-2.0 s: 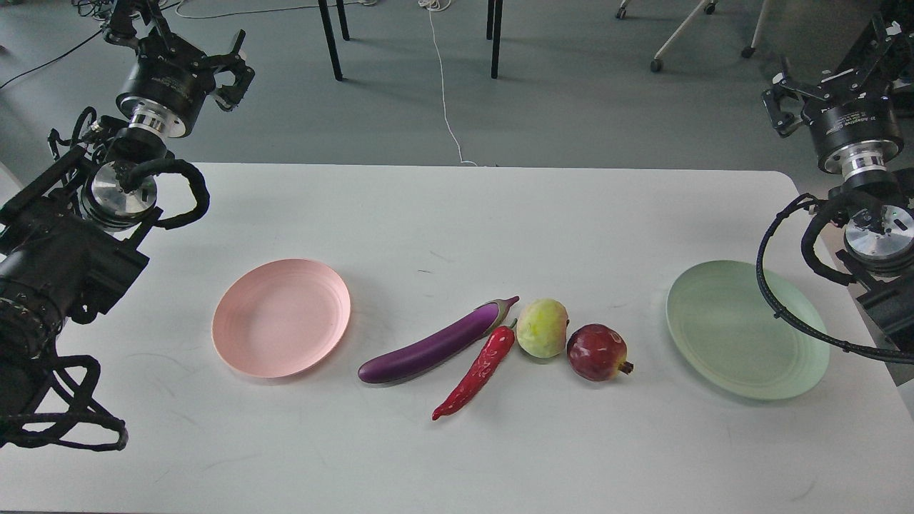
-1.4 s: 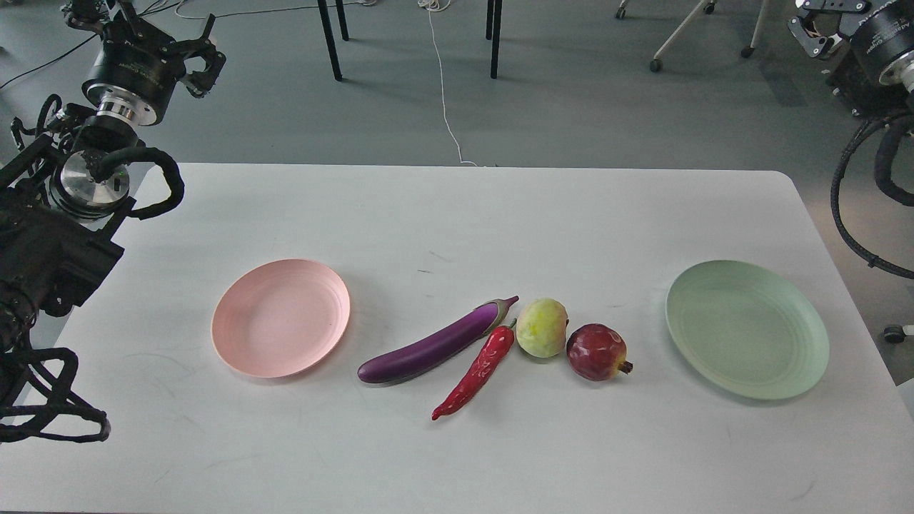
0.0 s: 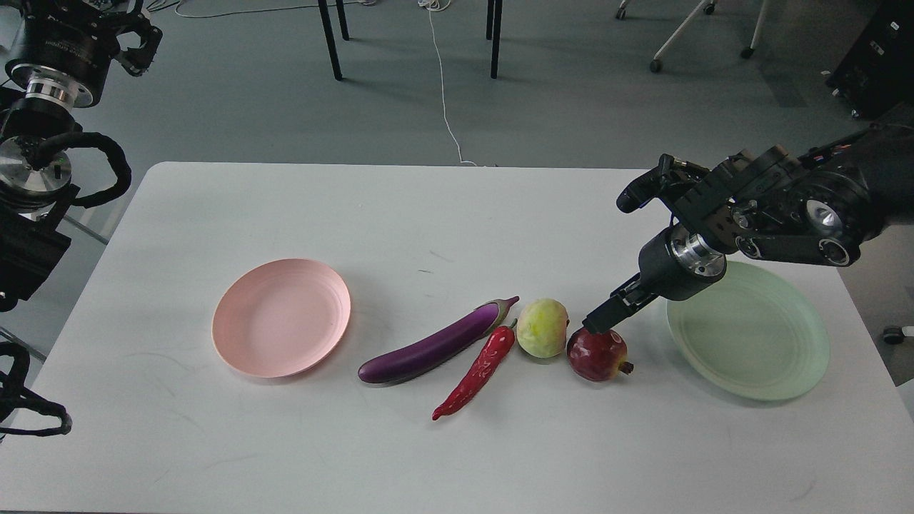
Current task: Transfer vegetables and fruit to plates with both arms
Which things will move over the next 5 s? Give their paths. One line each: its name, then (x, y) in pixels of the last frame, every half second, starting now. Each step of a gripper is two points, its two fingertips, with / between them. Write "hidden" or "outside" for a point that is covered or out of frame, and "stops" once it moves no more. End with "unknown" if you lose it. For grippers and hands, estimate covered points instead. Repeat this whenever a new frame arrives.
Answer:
dark red pomegranate: (597, 353) (597, 353) (597, 356) (591, 358) (591, 354) (590, 354) (608, 338) (704, 308) (759, 334) stops
robot's right gripper: (588, 326)/(628, 297) (586, 349)/(624, 322) (573, 363)/(608, 336) (568, 368)/(593, 345) (568, 362)/(602, 333) (569, 359)/(603, 329) (580, 360)/(605, 338) (669, 309)/(699, 289) (732, 344)/(773, 315) (696, 300)/(737, 270) (559, 302)/(592, 267)

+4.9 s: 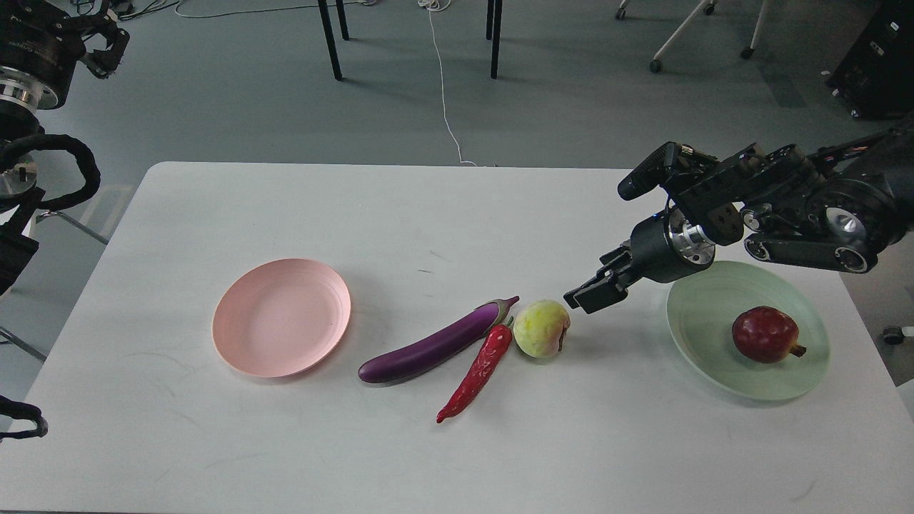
yellow-green peach: (541, 330) (542, 328) (543, 327) (541, 328) (599, 289) (674, 278) (706, 302) (710, 290) (705, 294) (706, 300) (708, 302)
robot's left gripper: outside outside outside outside outside outside outside outside outside outside/(333, 47) (430, 202)/(388, 189)
robot's right gripper: (574, 302)/(608, 268) (541, 327)/(572, 293) (530, 333)/(561, 299) (524, 339)/(551, 308) (564, 305)/(587, 282) (679, 294)/(705, 269) (704, 310)/(740, 276) (660, 262)/(699, 234) (623, 98)/(653, 127) outside/(754, 48) outside/(830, 58)

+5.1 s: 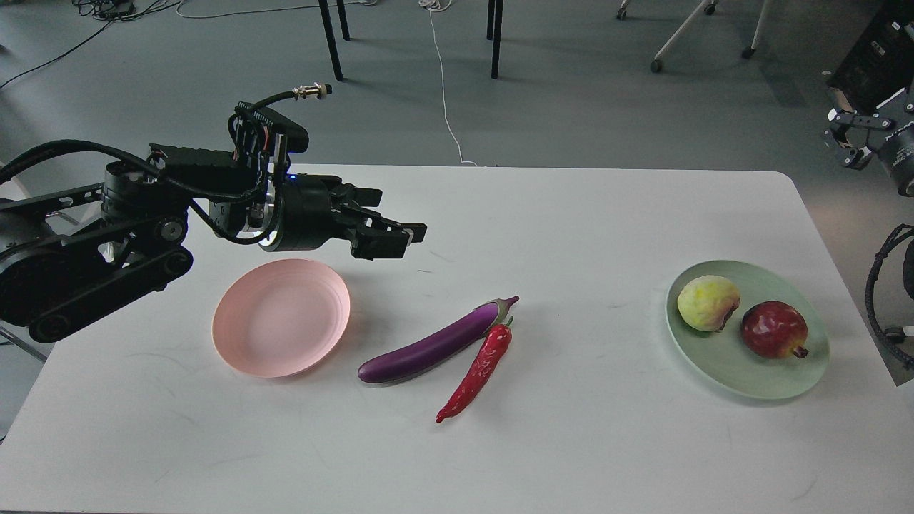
long purple eggplant: (436, 346) (436, 346) (436, 346) (382, 320) (328, 294) (265, 299) (279, 313) (288, 325) stops
robot's left gripper: (424, 233)/(383, 206) (449, 347)/(426, 291) (451, 364)/(435, 326) (429, 352)/(422, 337) (420, 294)/(412, 281) (267, 322)/(252, 303) (282, 338)/(251, 299) (408, 316)/(381, 267) (549, 383)/(523, 326) (511, 376)/(485, 328) (487, 402)/(470, 366)
robot's right gripper: (909, 25)/(835, 84) (887, 95)/(816, 144) outside/(846, 157) outside/(846, 148) outside/(869, 144) outside/(878, 137) outside/(908, 127) outside/(913, 166) outside outside outside

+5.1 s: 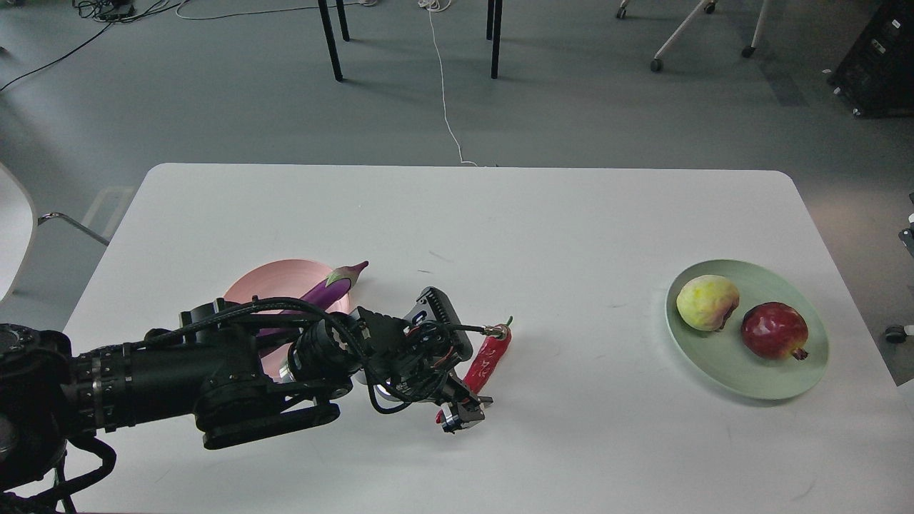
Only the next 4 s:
red chili pepper: (480, 373) (497, 364) (370, 280) (264, 273) (278, 300) stops
robot's left gripper: (484, 402)/(470, 372) (487, 382)/(484, 374) (350, 291)/(344, 280) (254, 302)/(232, 280) (303, 303)/(265, 264) (290, 53)/(267, 92) outside outside outside/(187, 5)
robot's right gripper: outside outside outside outside outside outside outside outside/(902, 1) outside/(857, 35)

